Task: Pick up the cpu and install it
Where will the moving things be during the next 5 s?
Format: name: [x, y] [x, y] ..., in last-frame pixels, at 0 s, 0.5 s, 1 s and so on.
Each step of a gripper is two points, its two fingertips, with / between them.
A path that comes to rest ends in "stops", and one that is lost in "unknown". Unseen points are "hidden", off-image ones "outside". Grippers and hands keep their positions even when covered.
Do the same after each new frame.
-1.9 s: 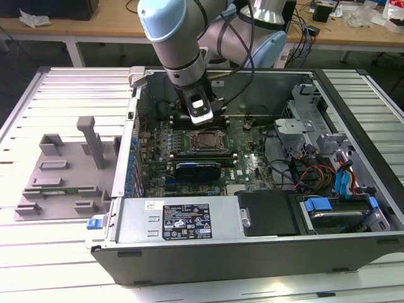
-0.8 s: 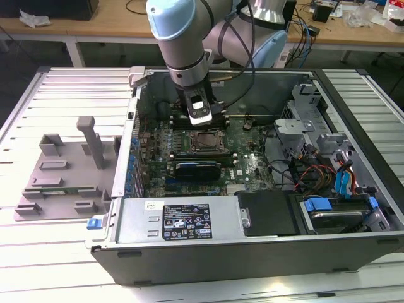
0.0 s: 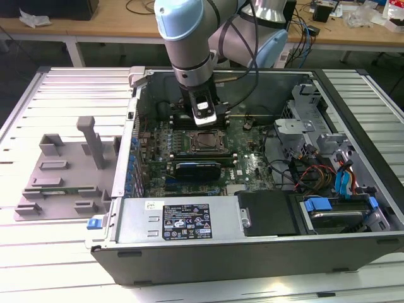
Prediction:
gripper: [209, 129]/[208, 129] [209, 129]/[209, 129] [209, 129]/[209, 129] [210, 124]/[209, 124] [210, 124]/[210, 124] [212, 132]/[211, 132] [211, 136]/[210, 136] [207, 137]/[207, 137] stops

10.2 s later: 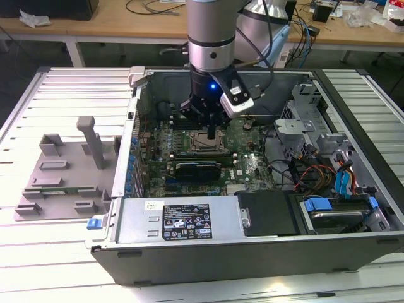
gripper: [212, 138]/[212, 138] [210, 140]/[210, 140] [206, 141]/[206, 141] [205, 142]/[205, 142] [203, 142]/[203, 142] [203, 145]/[203, 145] [202, 146]/[202, 146] [202, 146]/[202, 146] [200, 147]/[199, 147] [197, 148]/[197, 148] [195, 149]/[195, 149]

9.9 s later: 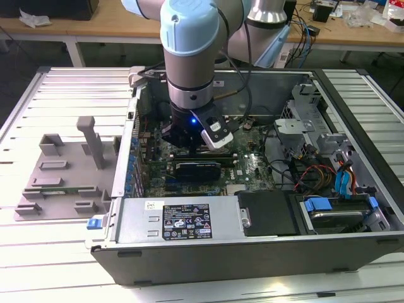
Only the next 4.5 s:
gripper: [194, 155]/[193, 155] [193, 150]/[193, 150] [194, 150]/[194, 150] [195, 152]/[195, 152] [191, 152]/[191, 152] [191, 153]/[191, 153] [191, 152]/[191, 152] [190, 152]/[190, 152] [189, 152]/[189, 152] [185, 151]/[185, 151]

